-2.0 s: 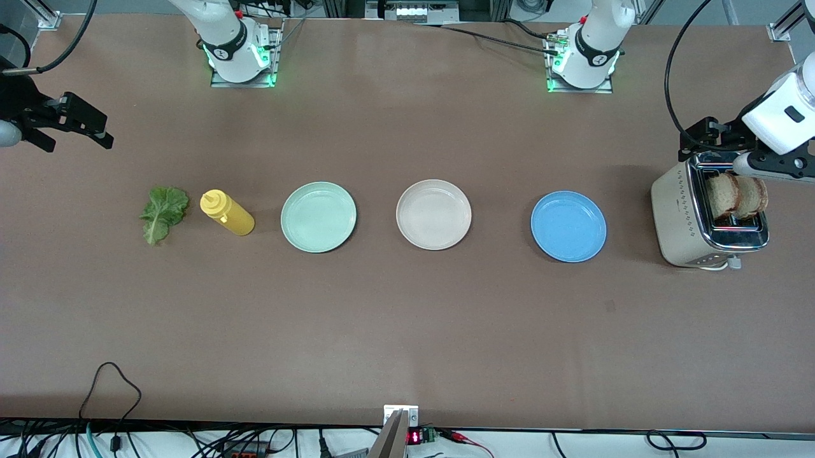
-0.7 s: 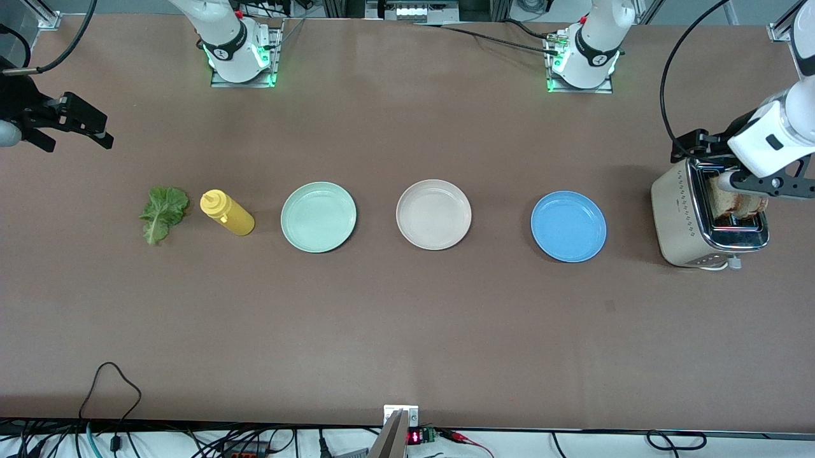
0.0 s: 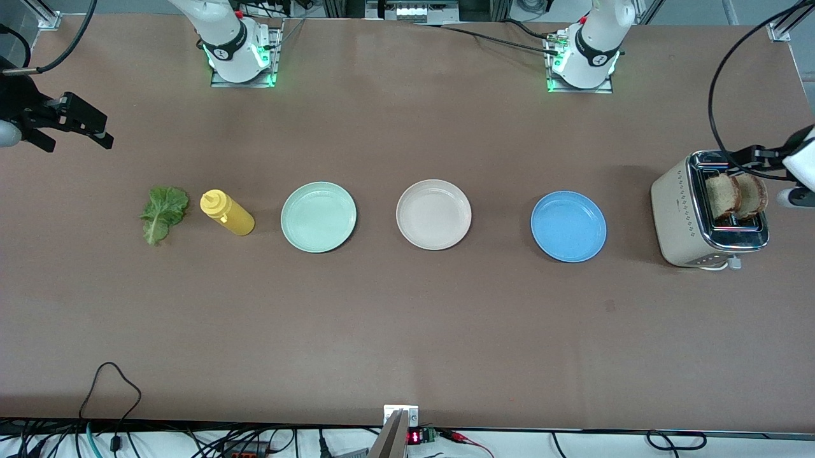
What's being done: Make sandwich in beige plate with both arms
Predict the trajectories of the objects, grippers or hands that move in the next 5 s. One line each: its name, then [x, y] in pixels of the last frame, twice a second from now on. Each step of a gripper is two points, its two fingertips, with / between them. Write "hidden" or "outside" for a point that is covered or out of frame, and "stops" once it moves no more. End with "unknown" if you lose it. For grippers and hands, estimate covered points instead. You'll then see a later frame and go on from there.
slice of bread: [723, 196] [723, 197] [723, 200] [724, 200] [725, 197] [729, 193] [768, 166] [711, 162] [605, 170] [527, 188] [474, 203]
robot's left gripper: [730, 170]/[784, 173] [733, 191]/[782, 196] [720, 197]/[762, 201] [716, 193]/[745, 196] [727, 192]/[732, 193] [743, 183]/[746, 184] [791, 149]/[795, 150] [728, 149]/[732, 150] [611, 165]/[614, 166] [535, 185]/[537, 186] [477, 202]/[479, 202]

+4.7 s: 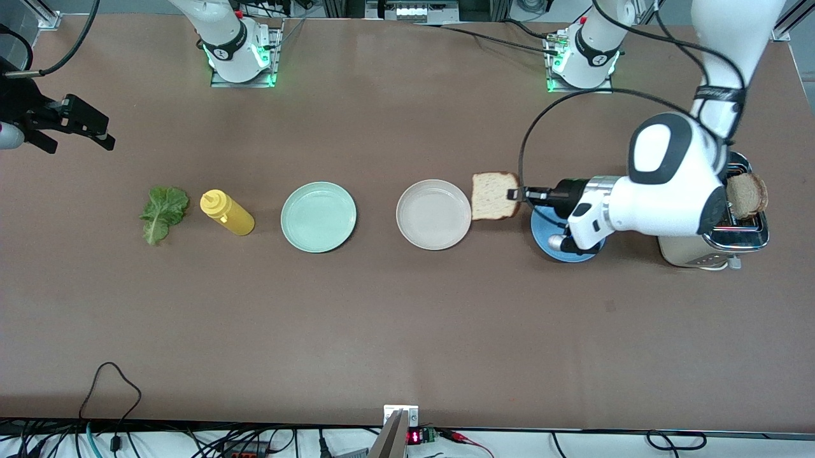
slice of bread: [495, 196] [457, 208] [437, 210] [431, 211] [427, 208] [432, 212] stops
robot's left gripper: [507, 194]/[509, 194] [467, 206]/[468, 206] [445, 206]/[447, 206] [440, 206]/[442, 206] [438, 203]/[439, 204] [438, 202]/[449, 208] [482, 194]/[499, 211] [528, 191]/[554, 210] [590, 190]/[628, 207] [659, 181]/[707, 192] [687, 161]/[740, 166]
robot's right gripper: [57, 149]/[110, 146] [57, 149]/[110, 147] [77, 158]/[127, 155] [98, 171]/[140, 156] [109, 188]/[137, 160] [139, 201]/[156, 165] [168, 217]/[181, 182] [198, 223]/[211, 192] [214, 227]/[227, 196] [232, 230]/[243, 198] [243, 228]/[250, 207]

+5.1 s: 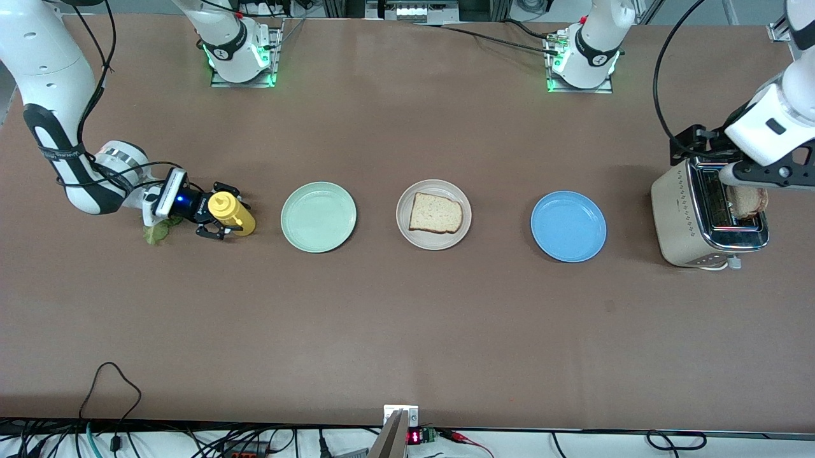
yellow mustard bottle: [232, 214] [235, 233] [252, 249] [282, 258] [306, 255] [336, 236] [381, 215] [390, 212] [381, 217] [361, 227] [312, 233]
robot's right gripper: [243, 229]/[250, 208] [247, 248]/[253, 233] [255, 267]/[260, 249] [275, 276]/[281, 258] [297, 271]/[305, 253] [332, 254]/[338, 237] [374, 233]/[374, 221] [383, 232]/[382, 221] [385, 230]/[383, 219] [361, 248]/[364, 235] [312, 254]/[318, 236]

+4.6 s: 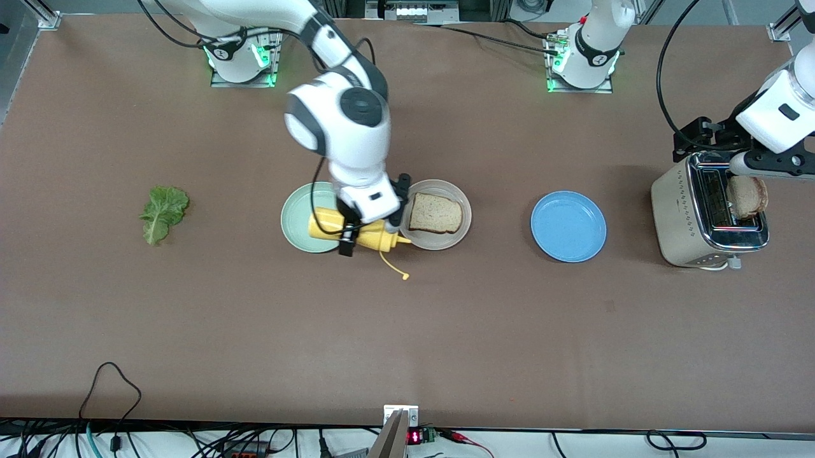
yellow mustard bottle: [355, 230] [294, 234] [233, 237] [225, 225] [234, 218] [238, 218] [234, 217] stops
robot's right gripper: [349, 249]/[354, 235] [290, 259]/[297, 240] [242, 261]/[246, 242] [248, 232]/[251, 216] [253, 226]/[255, 212] [249, 232]/[254, 206] [227, 239]/[234, 206] [192, 228]/[198, 195] [137, 218]/[144, 183] [89, 215]/[113, 185] [98, 207]/[137, 200]

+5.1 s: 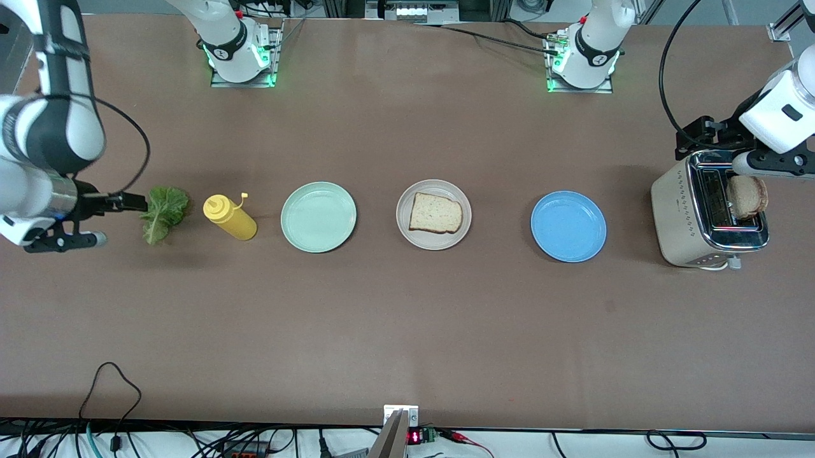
green lettuce leaf: [164, 212] [164, 212] [164, 212] [164, 212] [159, 214] [128, 207] [123, 201] [195, 197] [300, 199] [374, 206] [404, 215]
robot's right gripper: [103, 212]/[143, 208] [125, 228]/[161, 227] [128, 231]/[164, 230] [135, 234]/[155, 233] [143, 237]/[145, 237] [119, 234]/[121, 233] [123, 221]/[125, 219] [202, 217]/[203, 215] [307, 207]/[308, 205] [382, 217]/[382, 215] [420, 225]/[420, 223]

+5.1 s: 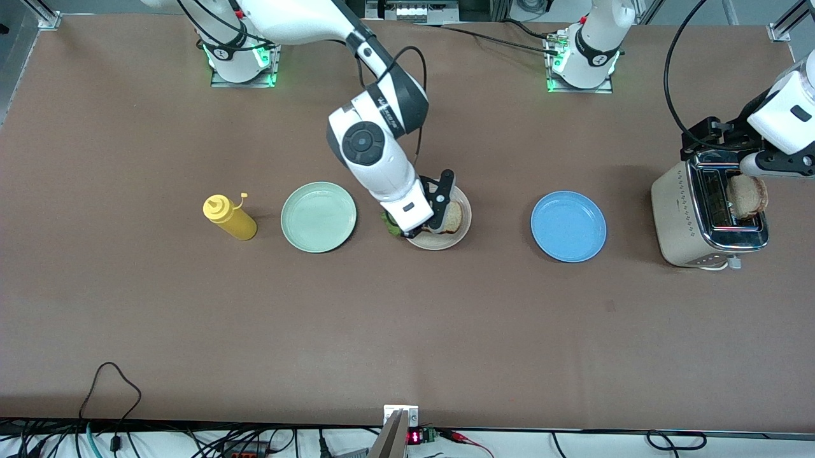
green lettuce leaf: [407, 216] [423, 216] [429, 218] [437, 224] stops
robot's left gripper: [684, 155]/[737, 159] [684, 155]/[737, 159] [684, 155]/[737, 159] [685, 156]/[737, 159] [685, 155]/[738, 159] [699, 159]/[750, 160] [722, 168]/[771, 164] [742, 180]/[791, 179] [755, 195]/[797, 198] [740, 196]/[776, 199] [744, 195]/[755, 196]
robot's right gripper: [423, 226]/[424, 224] [436, 226]/[437, 224] [446, 224]/[447, 221] [435, 227]/[450, 204] [356, 239]/[387, 209] [276, 248]/[315, 224] [183, 243]/[227, 226] [140, 208]/[190, 198] [93, 181]/[146, 178] [88, 149]/[143, 147] [87, 148]/[142, 147]

